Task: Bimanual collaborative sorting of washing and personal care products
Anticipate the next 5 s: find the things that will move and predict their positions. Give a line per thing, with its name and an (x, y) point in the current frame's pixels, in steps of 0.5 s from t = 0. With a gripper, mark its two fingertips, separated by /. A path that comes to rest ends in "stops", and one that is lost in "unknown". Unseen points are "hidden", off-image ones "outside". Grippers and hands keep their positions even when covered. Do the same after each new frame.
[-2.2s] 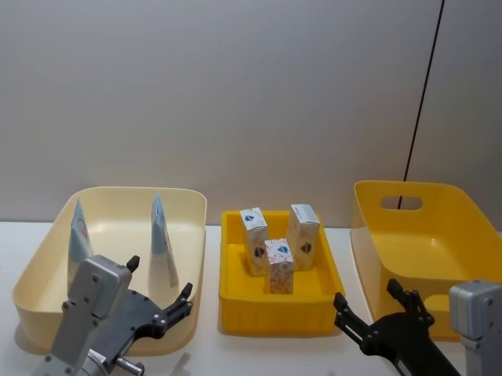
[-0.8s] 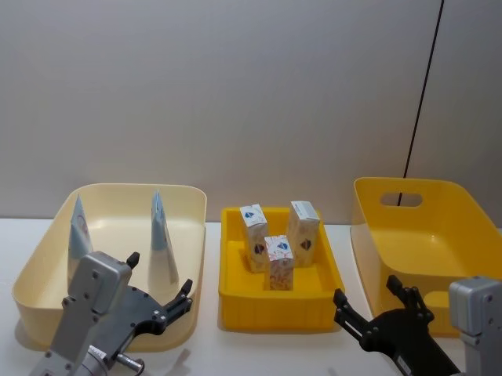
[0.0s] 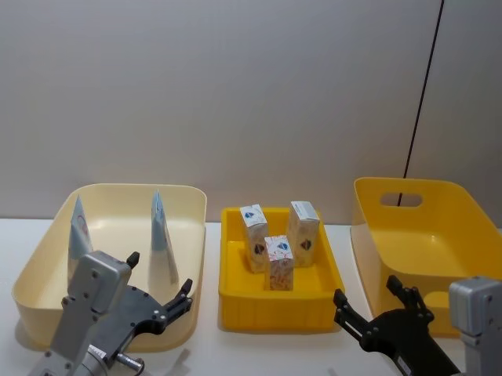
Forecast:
blue and white cosmetic tube: (162, 253) (162, 253) (162, 253) (163, 253) (164, 253) (166, 252) (166, 243) (165, 227) (179, 203) (221, 215) (262, 235)
left gripper: (136, 254)/(190, 281) (132, 250)/(184, 273) (130, 242)/(181, 263) (137, 237)/(182, 255) (146, 233)/(181, 246) (156, 230)/(179, 236) (159, 219)/(177, 224) (160, 204)/(175, 208) (175, 181)/(189, 187) (218, 193)/(231, 199) (260, 211)/(272, 218)

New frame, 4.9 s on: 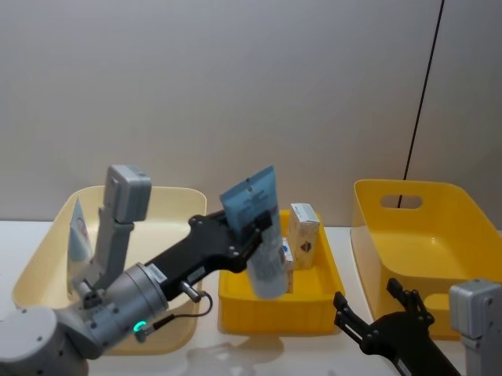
blue and white cosmetic tube: (258, 232) (276, 245) (282, 248) (284, 250) (285, 250) (284, 248) (284, 245) (284, 242) stops
left gripper: (256, 208)/(268, 215) (276, 222)/(287, 229) (282, 224)/(294, 232) (285, 226)/(296, 233) (285, 226)/(297, 233) (285, 226)/(296, 233) (284, 224)/(296, 232) stops
right gripper: (338, 295)/(392, 280) (338, 295)/(392, 280) (330, 297)/(382, 280) (302, 302)/(350, 276) (284, 295)/(330, 266) (275, 283)/(323, 254) (276, 277)/(316, 251) (278, 272)/(308, 249) (280, 270)/(307, 251) (282, 269)/(305, 253) (284, 268)/(304, 254)

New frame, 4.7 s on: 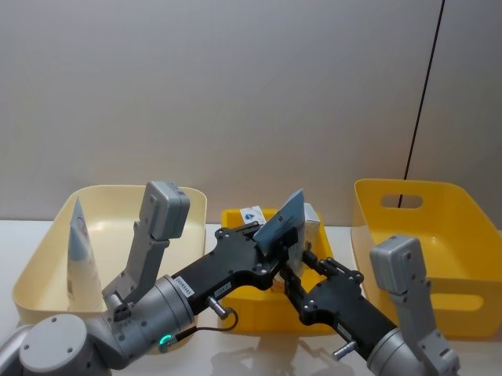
blue and white cosmetic tube: (284, 240) (284, 240) (285, 242) (285, 247) (285, 247) (284, 246) (283, 248) (284, 250) (292, 249) (338, 231) (402, 198)
left gripper: (282, 222)/(296, 231) (282, 222)/(296, 231) (284, 224)/(297, 232) (285, 225)/(297, 234) (285, 226)/(297, 234) (285, 226)/(296, 233) (285, 225)/(296, 233) (281, 221)/(300, 235) (272, 212)/(310, 243) stops
right gripper: (283, 268)/(304, 254) (284, 267)/(304, 254) (278, 273)/(312, 250) (274, 278)/(319, 248) (268, 276)/(315, 244) (263, 273)/(310, 240) (260, 269)/(299, 241) (267, 264)/(292, 245) (275, 260)/(298, 244) (311, 233)/(343, 220) (372, 192)/(410, 187)

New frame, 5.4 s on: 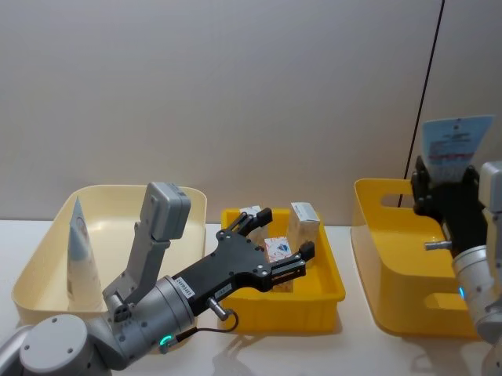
blue and white cosmetic tube: (453, 172) (468, 183) (461, 201) (455, 216) (451, 244) (450, 257) (452, 259) (453, 261) stops
left gripper: (269, 211)/(312, 246) (269, 211)/(312, 246) (269, 211)/(312, 246) (269, 211)/(312, 246) (269, 210)/(312, 244) (269, 209)/(312, 243) (269, 209)/(312, 243) (269, 210)/(311, 243) (243, 222)/(287, 254) (200, 240)/(249, 270) (153, 254)/(204, 281)
right gripper: (420, 159)/(464, 161) (439, 173)/(483, 174) (436, 193)/(478, 193) (428, 199)/(480, 199) (422, 200)/(485, 201) (420, 198)/(486, 200) (422, 180)/(485, 183) (425, 159)/(485, 162) (409, 178)/(468, 179) (383, 221)/(440, 216) (347, 278)/(402, 266)

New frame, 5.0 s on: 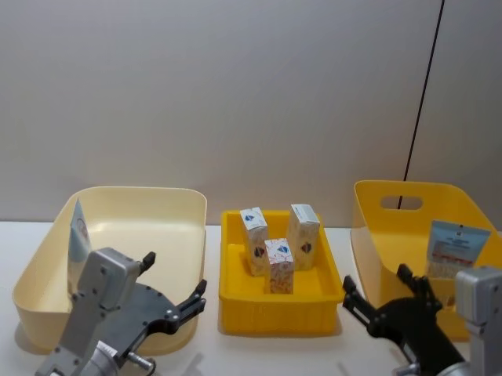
pink floral carton: (279, 267) (279, 267) (279, 267) (279, 267) (279, 267) (279, 267) (279, 267) (276, 266) (273, 263) (293, 239) (327, 203)
left gripper: (153, 254)/(204, 281) (136, 258)/(190, 285) stops
right gripper: (347, 278)/(402, 266) (338, 295)/(392, 281) (335, 292)/(389, 278) (319, 277)/(371, 262) (293, 262)/(343, 248) (272, 256)/(320, 244) (257, 258)/(304, 244) (255, 255)/(292, 246) (258, 253)/(287, 246) (280, 231)/(308, 224) (313, 193)/(343, 187)

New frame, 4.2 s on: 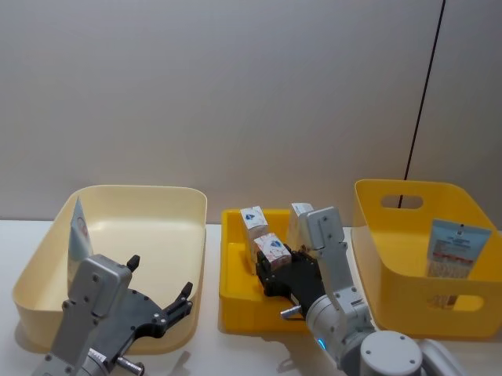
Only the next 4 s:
pink floral carton: (272, 261) (307, 225) (341, 189) (382, 168) (402, 192) (407, 204) (409, 230) (412, 255) (413, 276)
right gripper: (260, 253)/(286, 246) (293, 216)/(322, 209) (326, 178)/(357, 172) (368, 156)/(401, 152) (391, 178)/(424, 175) (395, 188)/(429, 185) (398, 192)/(441, 189) (400, 195)/(452, 194) (402, 198)/(461, 197)

